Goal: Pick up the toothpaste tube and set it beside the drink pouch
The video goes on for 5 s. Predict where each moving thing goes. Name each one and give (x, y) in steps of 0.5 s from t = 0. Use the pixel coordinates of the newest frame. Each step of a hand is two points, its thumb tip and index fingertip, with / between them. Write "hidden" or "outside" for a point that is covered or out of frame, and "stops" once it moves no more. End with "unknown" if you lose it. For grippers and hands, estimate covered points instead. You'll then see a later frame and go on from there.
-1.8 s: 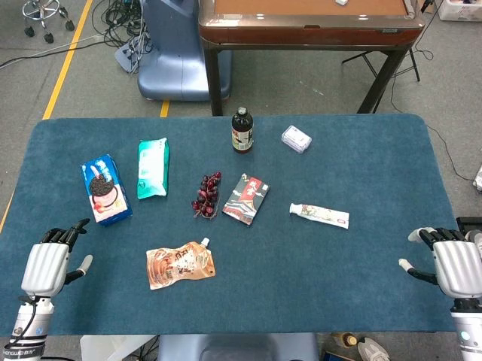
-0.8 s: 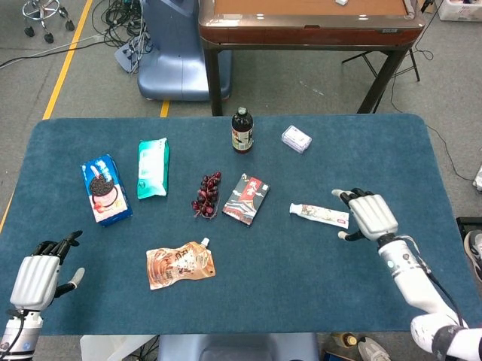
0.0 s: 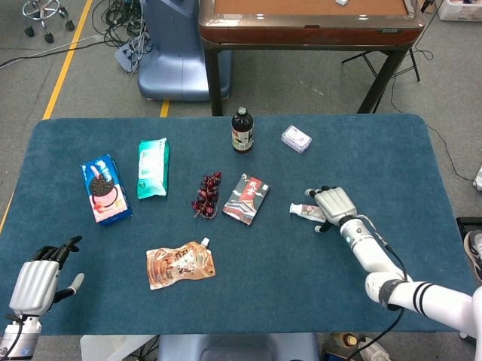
white toothpaste tube: (320, 215) (321, 223) (321, 223) (322, 224) (321, 224) (315, 224) (292, 220) (268, 222) (256, 228) (251, 233) (250, 233)
left robot hand: (81, 275)/(81, 237) (85, 274)/(85, 236) (82, 276)/(82, 238) (82, 276)/(82, 238) (88, 274)/(89, 236) (100, 269)/(106, 233) (140, 263)/(163, 230) (177, 261)/(208, 232) (196, 259)/(226, 235) (202, 259)/(230, 236) (200, 259)/(227, 236)
right robot hand: (316, 229)/(306, 193) (317, 241)/(304, 207) (316, 237)/(306, 210) (320, 236)/(310, 214) (319, 234)/(309, 216) (311, 230)/(303, 217) (289, 225)/(280, 213) (268, 227)/(256, 215) (256, 233)/(243, 221) (250, 238)/(237, 225) (250, 237)/(237, 225)

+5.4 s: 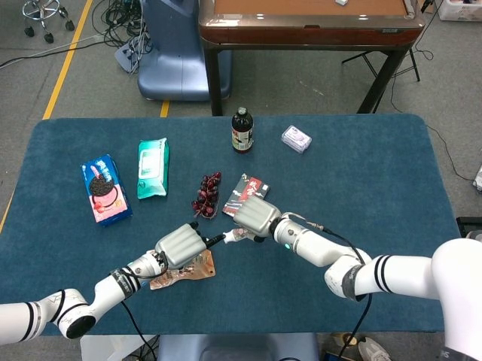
white toothpaste tube: (249, 232) (246, 233) (246, 234) (245, 236) (245, 236) (244, 236) (243, 237) (241, 238) (239, 238) (236, 239) (241, 234)
right robot hand: (249, 236)/(236, 224) (247, 238)/(234, 226) (246, 238)/(233, 226) (243, 240)/(231, 227) (241, 241)/(229, 227) (239, 242)/(227, 227) (236, 243)/(224, 228) (235, 243)/(223, 228) (233, 243)/(221, 228) (228, 244)/(217, 229) (233, 239)/(223, 223)

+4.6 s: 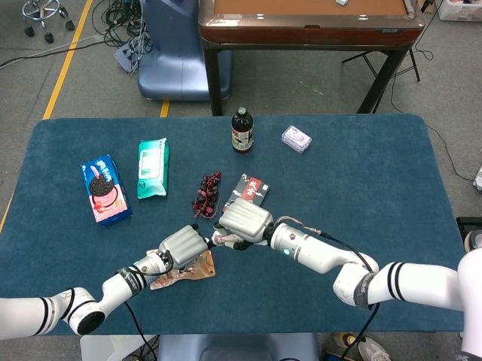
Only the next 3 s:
white toothpaste tube: (236, 239) (242, 233) (255, 231) (252, 234) (247, 236) (242, 239) (241, 242)
left robot hand: (200, 259)/(218, 242) (194, 258)/(219, 235) (164, 244)/(194, 214) (150, 236)/(176, 202) (145, 232)/(170, 197) (143, 228)/(165, 193) (117, 225)/(127, 184)
right robot hand: (227, 244)/(215, 229) (234, 238)/(224, 222) (247, 235)/(240, 220) (249, 240)/(240, 222) (250, 243)/(242, 222) (255, 234)/(236, 199) (306, 222)/(292, 173)

